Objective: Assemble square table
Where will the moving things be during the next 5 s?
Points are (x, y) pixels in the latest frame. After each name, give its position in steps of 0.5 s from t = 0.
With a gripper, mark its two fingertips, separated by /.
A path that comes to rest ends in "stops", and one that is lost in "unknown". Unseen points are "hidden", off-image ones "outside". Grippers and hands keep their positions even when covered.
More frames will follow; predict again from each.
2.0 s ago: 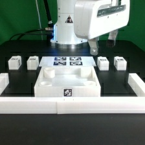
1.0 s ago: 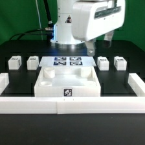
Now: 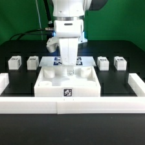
white square tabletop: (68, 82) (67, 82) (65, 82) (69, 83) (106, 86) (107, 87) stops
gripper: (70, 74)/(70, 67) (70, 72)/(70, 69) (70, 71)/(70, 70) (75, 72)/(75, 71) (102, 76)/(102, 75) (103, 77)/(103, 76) (104, 80)/(101, 73) (104, 81)/(101, 73) (106, 74)/(105, 66) (117, 60)/(125, 54) (116, 60)/(130, 56)

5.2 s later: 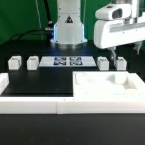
white table leg: (120, 63) (120, 63) (120, 63) (120, 63) (121, 63) (121, 63) (122, 63) (120, 50) (118, 37) (119, 39) (122, 47)
gripper: (116, 60)/(132, 56) (117, 58)/(135, 56) (113, 55)/(131, 53) (112, 55)/(130, 54) (114, 62)/(131, 61) (114, 63)/(129, 62) (118, 63)/(125, 62) (117, 56)/(125, 56) (113, 34)/(121, 33) (113, 41)/(122, 40) (116, 46)/(126, 44)

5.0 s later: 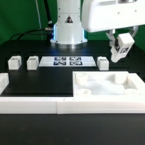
white table leg: (122, 47) (123, 52) (122, 54) (126, 60) (136, 69) (136, 74) (135, 77) (134, 78) stops
gripper: (116, 46)/(126, 44) (114, 49)/(125, 48) (113, 51)/(124, 50) (119, 55)/(130, 54) (131, 66)/(142, 65) (129, 68)/(140, 66) (129, 74)/(140, 73) (128, 75)/(139, 74) (122, 76)/outside (121, 74)/(144, 70) (118, 71)/(143, 66)

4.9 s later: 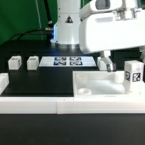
gripper: (115, 71)/(140, 67) (125, 73)/outside (130, 72)/(144, 69) (128, 73)/(143, 72) (129, 72)/(141, 75) (134, 72)/(142, 75) (126, 72)/outside (122, 74)/outside (128, 76)/outside (128, 75)/(142, 76) (127, 75)/(135, 78)

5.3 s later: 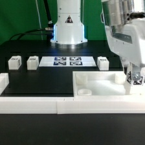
gripper: (129, 75)/(134, 78) (126, 73)/outside (121, 76)/outside (122, 78)/outside (127, 77)/(140, 78) (128, 76)/(136, 79) (131, 75)/(133, 79) (127, 75)/outside (120, 76)/outside (125, 78)/(143, 79) (129, 77)/(140, 80)

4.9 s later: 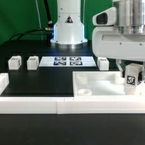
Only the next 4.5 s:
gripper: (128, 78)/(140, 80) (133, 77)/(138, 81) (134, 77)/(134, 81) (134, 77)/(134, 83) (135, 75)/(135, 84) (139, 62)/(144, 68) (138, 63)/(144, 69) (138, 64)/(144, 70) (131, 59)/(144, 62) (127, 59)/outside

